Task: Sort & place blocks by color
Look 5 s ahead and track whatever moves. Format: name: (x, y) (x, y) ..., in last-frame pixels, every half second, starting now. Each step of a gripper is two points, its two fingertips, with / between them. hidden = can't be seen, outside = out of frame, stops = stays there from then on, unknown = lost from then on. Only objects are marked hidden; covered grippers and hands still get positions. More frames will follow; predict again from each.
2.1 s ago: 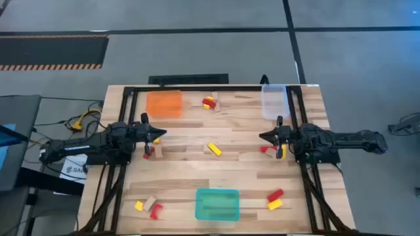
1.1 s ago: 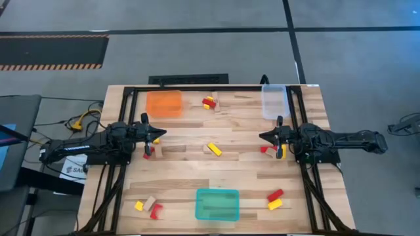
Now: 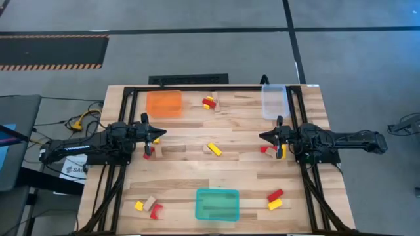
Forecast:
robot's left gripper: (167, 132)/(167, 132) (167, 133)/(167, 133) (163, 118)/(163, 118) (163, 116)/(163, 116) (167, 111)/(167, 111) (171, 105)/(174, 113) (173, 106)/(178, 116) stops
robot's right gripper: (259, 137)/(259, 135) (259, 137)/(259, 135) (259, 133)/(260, 131) (262, 117)/(262, 115) (249, 118)/(249, 116) (259, 137)/(261, 132) (270, 149)/(278, 138) (271, 155)/(278, 144) (272, 158)/(277, 148) (268, 151)/(270, 147) (269, 108)/(273, 104)

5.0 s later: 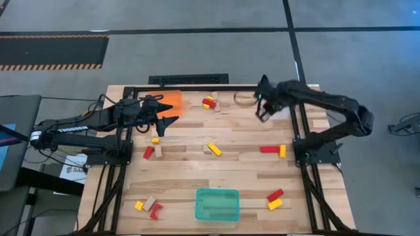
robot's left gripper: (173, 107)/(178, 117) (174, 107)/(178, 116) (173, 107)/(177, 114) (173, 108)/(177, 115) (170, 108)/(175, 115) (170, 112)/(174, 120) (167, 118)/(171, 125) (152, 130)/(159, 133) (144, 142)/(151, 147) (144, 148)/(150, 152) (147, 148)/(154, 153)
robot's right gripper: (269, 108)/(273, 104) (275, 96)/(279, 94) (274, 103)/(278, 100) (273, 106)/(282, 99) (267, 104)/(277, 98) (249, 121)/(257, 113) (212, 134)/(217, 124) (208, 144)/(212, 134) (209, 145)/(213, 135) stops

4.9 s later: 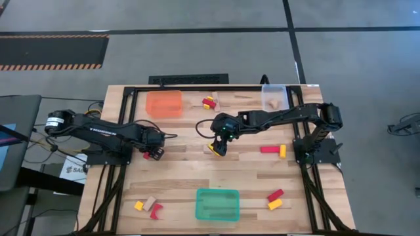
red rectangular block: (148, 152) hidden hidden hidden (164, 102) stops
robot's left gripper: (147, 148)/(154, 153) (150, 150)/(153, 152) (169, 131)/(173, 133) (163, 95)/(167, 96) (164, 99)/(167, 100) (164, 98)/(167, 100) (161, 98)/(169, 102) (158, 92)/(166, 98) (170, 114)/(172, 121) stops
robot's right gripper: (211, 146)/(215, 135) (211, 146)/(215, 135) (212, 142)/(217, 131) (212, 143)/(217, 132) (212, 142)/(217, 132) (212, 140)/(217, 130) (212, 140)/(217, 130) (220, 139)/(225, 129) (250, 167)/(256, 156) (273, 206)/(270, 191) (278, 214)/(271, 200)

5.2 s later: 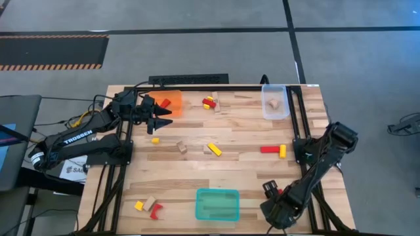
robot's right gripper: (276, 213)/(270, 200) (273, 215)/(268, 205) (270, 208)/(270, 206) (278, 217)/(282, 213) (277, 230)/(291, 221) (275, 223)/(288, 216) (278, 216)/(290, 208) (287, 221)/(282, 207) (282, 213)/(276, 199) (285, 221)/(277, 209) (276, 213)/(272, 204)

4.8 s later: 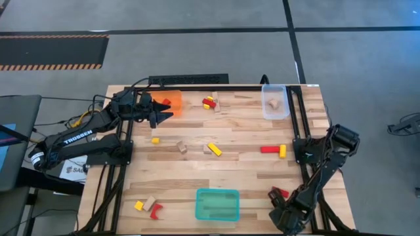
yellow cylinder block: hidden hidden (249, 184) (222, 185) (210, 190) (213, 199) (218, 210) (218, 215) stops
robot's left gripper: (171, 107)/(173, 113) (171, 108)/(173, 114) (172, 113)/(173, 120) (175, 125)/(176, 131) (170, 139)/(167, 146) (168, 141)/(166, 148) (168, 141)/(166, 149) (168, 151)/(166, 159) (181, 141)/(183, 150) (165, 184)/(167, 192) (148, 201)/(152, 209)
robot's right gripper: (279, 216)/(272, 204) (275, 209)/(273, 203) (251, 188)/(249, 183) (223, 188)/(221, 182) (209, 197)/(208, 191) (215, 204)/(215, 198) (221, 212)/(220, 201) (224, 200)/(224, 188) (248, 160)/(249, 150) (253, 128)/(253, 120) (245, 127)/(246, 119)

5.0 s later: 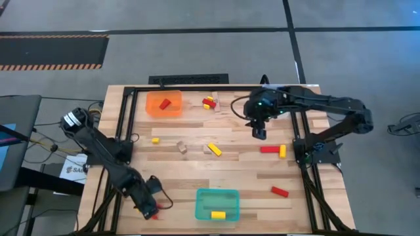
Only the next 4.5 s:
wooden rectangular block: hidden hidden hidden hidden hidden (192, 121) (224, 107) (255, 100) (264, 96) (257, 88)
robot's left gripper: (148, 201)/(152, 209) (145, 198)/(150, 206) (147, 199)/(151, 207) (146, 201)/(151, 209) (149, 185)/(151, 189) (174, 134)/(177, 137) (227, 107)/(228, 108) (265, 102)/(267, 102) (266, 108)/(268, 108) (257, 88)/(258, 91)
robot's right gripper: (245, 127)/(246, 119) (243, 131)/(243, 124) (243, 132)/(243, 125) (243, 132)/(243, 124) (243, 131)/(244, 124) (252, 129)/(253, 122) (260, 117)/(261, 109) (261, 113)/(263, 106) (266, 109)/(270, 103) (264, 89)/(266, 85)

